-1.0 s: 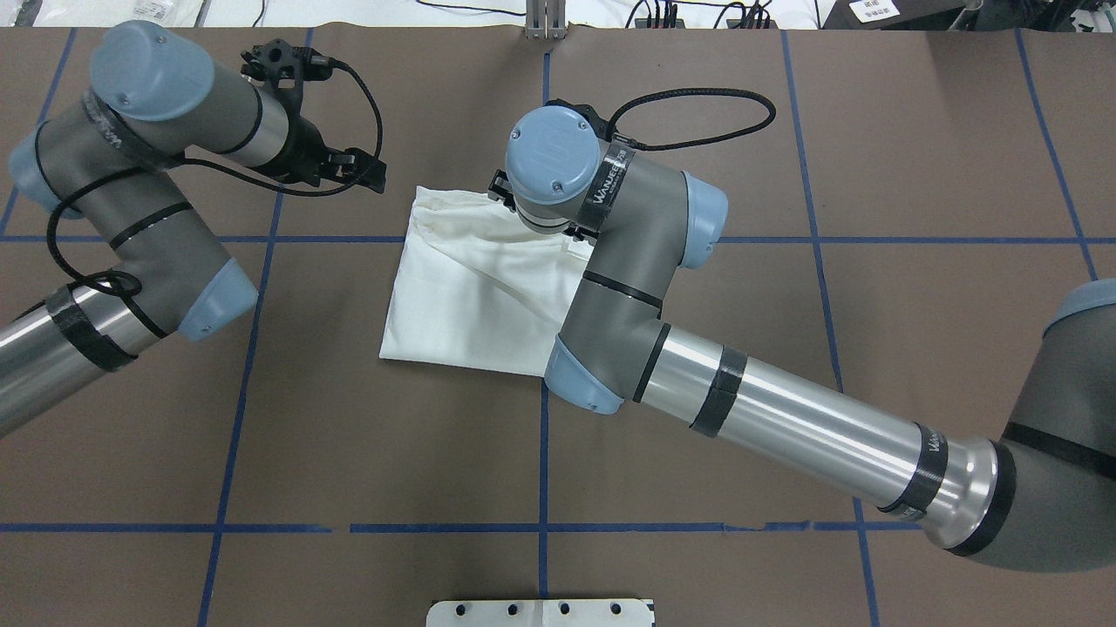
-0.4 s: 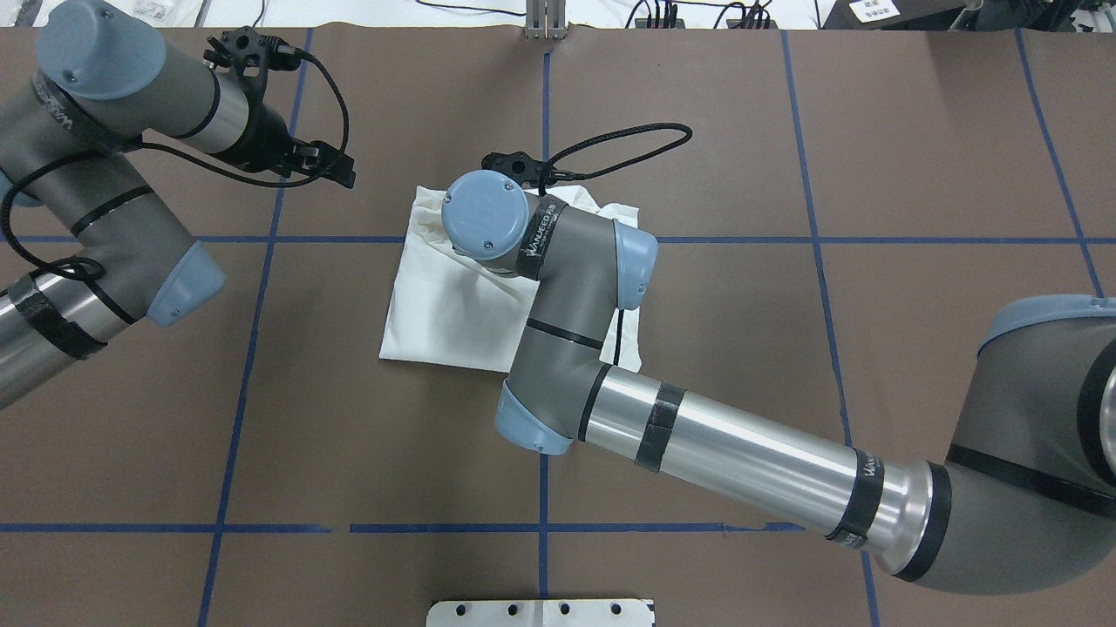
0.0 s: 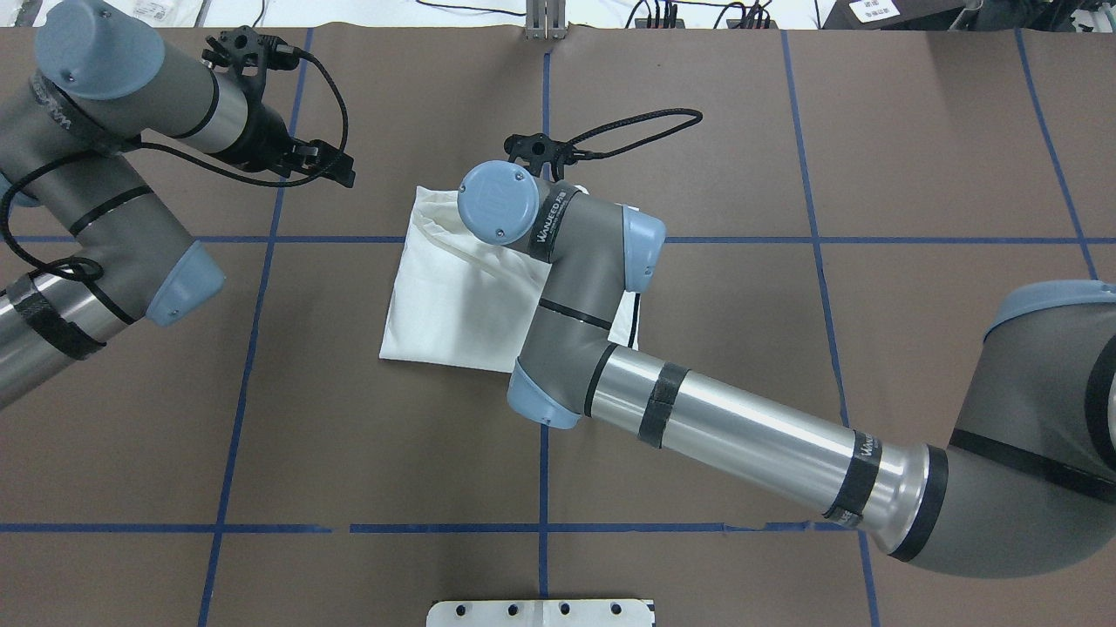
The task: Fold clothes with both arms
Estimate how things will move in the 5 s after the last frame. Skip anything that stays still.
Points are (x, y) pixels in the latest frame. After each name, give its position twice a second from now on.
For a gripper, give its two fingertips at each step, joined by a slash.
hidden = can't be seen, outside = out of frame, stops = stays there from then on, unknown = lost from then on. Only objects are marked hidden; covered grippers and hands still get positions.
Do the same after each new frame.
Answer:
robot's left gripper: (294, 171)/(351, 180) (295, 169)/(353, 177) (312, 181)/(372, 182) (380, 218)/(440, 213) (410, 235)/(469, 229) (396, 205)/(453, 196) (386, 163)/(443, 149) (363, 138)/(427, 132) (233, 95)/(305, 111) (53, 82)/(123, 115) outside
robot's right gripper: (520, 227)/(578, 237) (572, 157)/(630, 164) (585, 134)/(644, 139) (617, 126)/(679, 128) (626, 130)/(689, 132) (625, 132)/(688, 133) (635, 139)/(697, 141) (670, 149)/(737, 149) (821, 136)/(894, 121) (1027, 173)/(1094, 147) outside

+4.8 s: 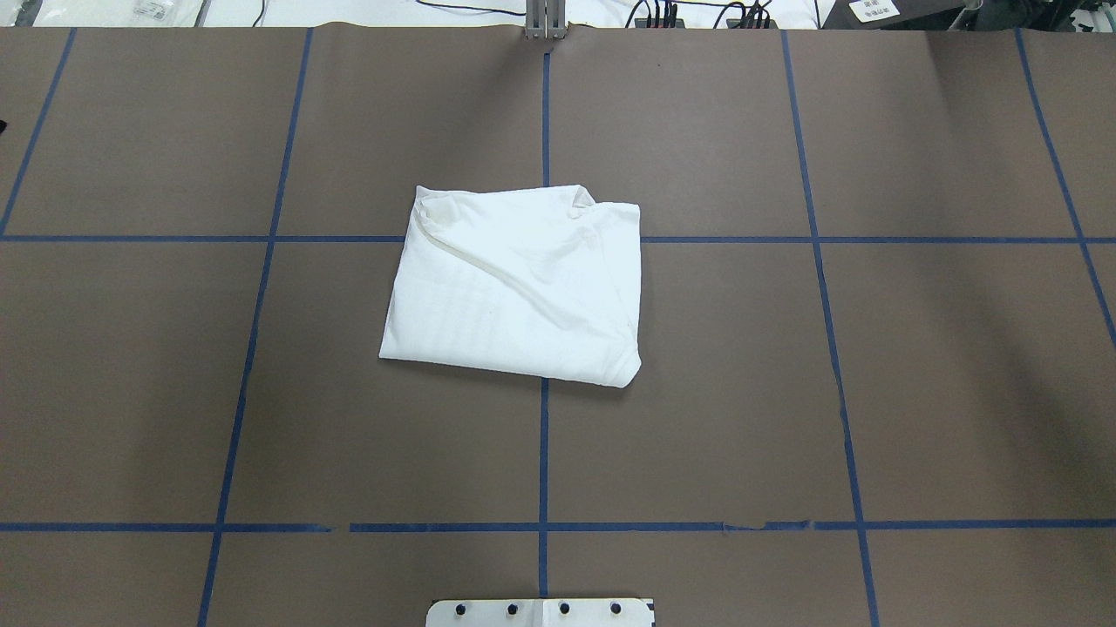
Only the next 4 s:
robot's left gripper: outside/(4, 131) outside outside outside outside outside outside stops

